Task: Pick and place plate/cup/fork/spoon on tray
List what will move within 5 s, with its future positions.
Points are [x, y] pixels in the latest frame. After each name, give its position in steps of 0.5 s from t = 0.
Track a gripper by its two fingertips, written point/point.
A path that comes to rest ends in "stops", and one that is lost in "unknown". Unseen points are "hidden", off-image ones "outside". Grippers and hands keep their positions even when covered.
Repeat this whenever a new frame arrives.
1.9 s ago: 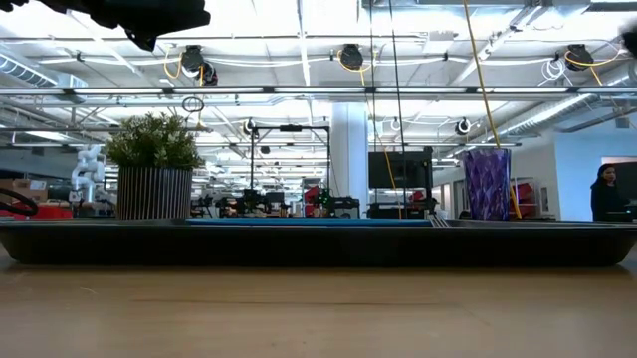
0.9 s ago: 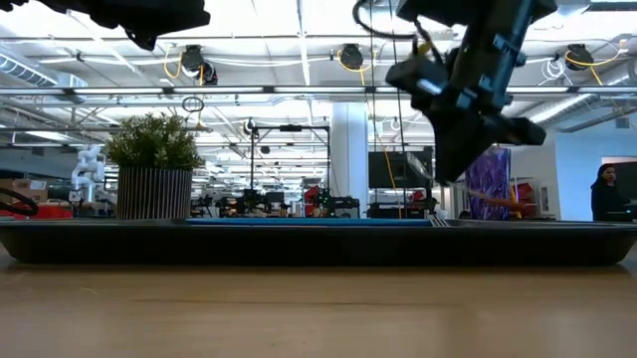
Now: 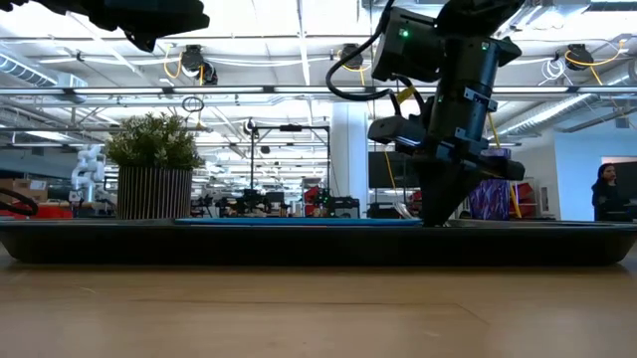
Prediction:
robot's left gripper: [209, 20]/[203, 9] [209, 21]/[203, 10] [209, 21]/[203, 10] [209, 23]/[202, 13] [212, 33]/[208, 24] [228, 55]/[228, 50] [236, 64]/[239, 62] [239, 71]/[243, 70] [237, 78]/[241, 77] [236, 82]/[240, 81] [235, 85]/[238, 84]
robot's right gripper: [436, 222]/[437, 222] [440, 222]/[446, 223] [423, 188]/[428, 189] [410, 172]/[414, 173] [426, 178]/[426, 178] [390, 175]/[389, 175] [405, 181]/[404, 183] [410, 189]/[408, 190] [408, 203]/[403, 207] [404, 213]/[400, 214] [416, 219]/[412, 220]

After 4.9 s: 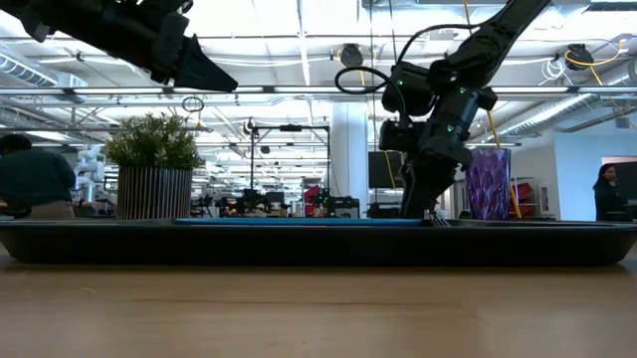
spoon with orange handle: hidden hidden hidden [414, 197] [423, 206] [432, 214] [431, 216] [431, 216] [431, 216] [431, 219] [431, 223]
robot's left gripper: [235, 85]/[238, 84] [235, 85]/[238, 84] [235, 85]/[239, 84] [235, 85]/[239, 84] [235, 85]/[239, 84] [235, 85]/[239, 83] [239, 74]/[243, 72] [239, 78]/[241, 78] [238, 83]/[240, 82] stops
robot's right gripper: [411, 217]/[407, 218] [418, 220]/[414, 221] [417, 220]/[416, 221] [407, 188]/[407, 188] [419, 189]/[419, 189] [428, 195]/[428, 195] [425, 206]/[425, 206] [428, 207]/[428, 207] [427, 206]/[427, 206] [423, 204]/[430, 208] [424, 191]/[430, 195]

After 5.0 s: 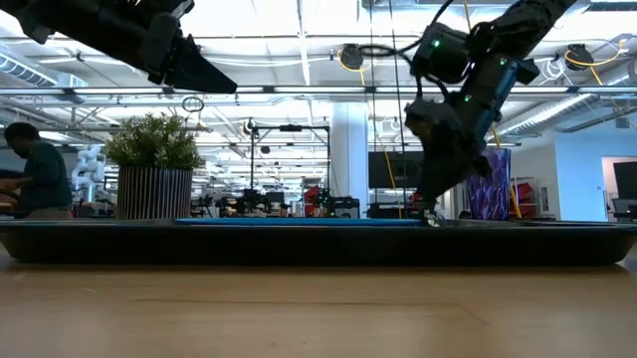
robot's right gripper: [424, 191]/[430, 195] [442, 192]/[444, 194] [444, 200]/[443, 200] [446, 214]/[446, 213] [465, 218]/[466, 219] [452, 215]/[452, 215] [461, 217]/[461, 218] [434, 190]/[435, 189] [438, 211]/[438, 209] [449, 215]/[448, 213] [455, 195]/[455, 194]

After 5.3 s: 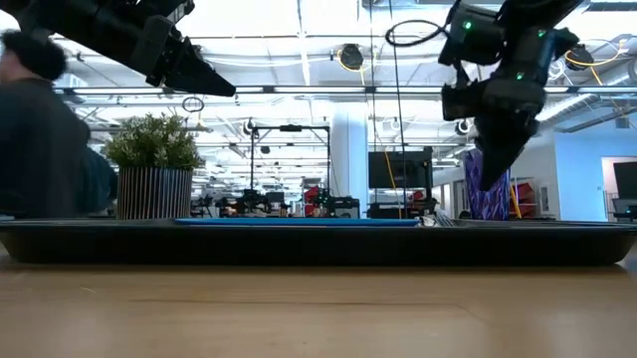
purple translucent cup: [488, 188] [488, 188] [488, 188] [488, 188] [488, 188] [488, 188] [488, 188] [488, 188] [483, 183] [425, 136] [332, 79]
robot's right gripper: [488, 180]/[487, 183] [520, 217]/[516, 217] [522, 231]/[516, 231] [519, 229]/[513, 229] [485, 171]/[483, 171] [462, 137]/[466, 134] [480, 148]/[486, 147] [475, 141]/[481, 139] [479, 166]/[482, 164] [428, 117]/[428, 117] [352, 69]/[352, 69]

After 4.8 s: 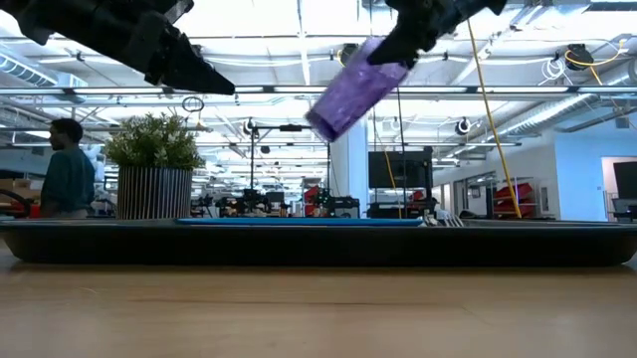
purple translucent cup: [357, 88] [294, 66] [277, 81] [244, 83] [212, 73] [205, 78] [201, 93] [203, 105] [214, 118] [210, 118] [204, 112]
robot's left gripper: [236, 89]/[236, 89] [228, 72]/[226, 67] [231, 7]/outside outside [223, 21]/[209, 10] [233, 13]/[216, 9] [237, 31]/[219, 27] [226, 48]/[216, 45] [208, 50]/[208, 50] [206, 47]/[206, 47] [214, 36]/[207, 33]
robot's right gripper: [369, 63]/[369, 63] [321, 47]/[321, 47] [322, 72]/[322, 72] [297, 55]/[297, 56] [267, 41]/[267, 41] [270, 59]/[270, 59] [259, 67]/[259, 67] [261, 67]/[261, 67] [255, 66]/[250, 66] [252, 62]/[250, 62] [248, 58]/[247, 58]

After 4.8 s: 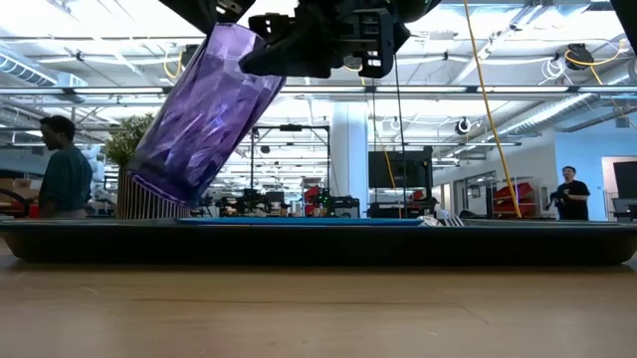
purple translucent cup: [206, 114] [200, 107] [194, 101] [188, 96] [184, 93] [174, 77] [172, 73] [211, 104] [272, 149] [332, 194] [307, 192]
robot's left gripper: [210, 39]/[207, 38] [220, 46]/[196, 34] [208, 38]/[199, 33] [196, 25]/[196, 25] [195, 19]/[194, 19] [178, 28]/[171, 23] [175, 45]/[160, 37] [174, 43]/[159, 34] [171, 40]/[156, 30] [198, 54]/[186, 49] [234, 110]/[230, 102]
robot's right gripper: [250, 61]/[250, 61] [245, 56]/[244, 56] [244, 54]/[244, 54] [237, 45]/[236, 45] [237, 42]/[236, 42] [226, 34]/[225, 33] [223, 26]/[219, 24] [230, 39]/[225, 38] [232, 47]/[217, 42] [241, 45]/[230, 40] outside

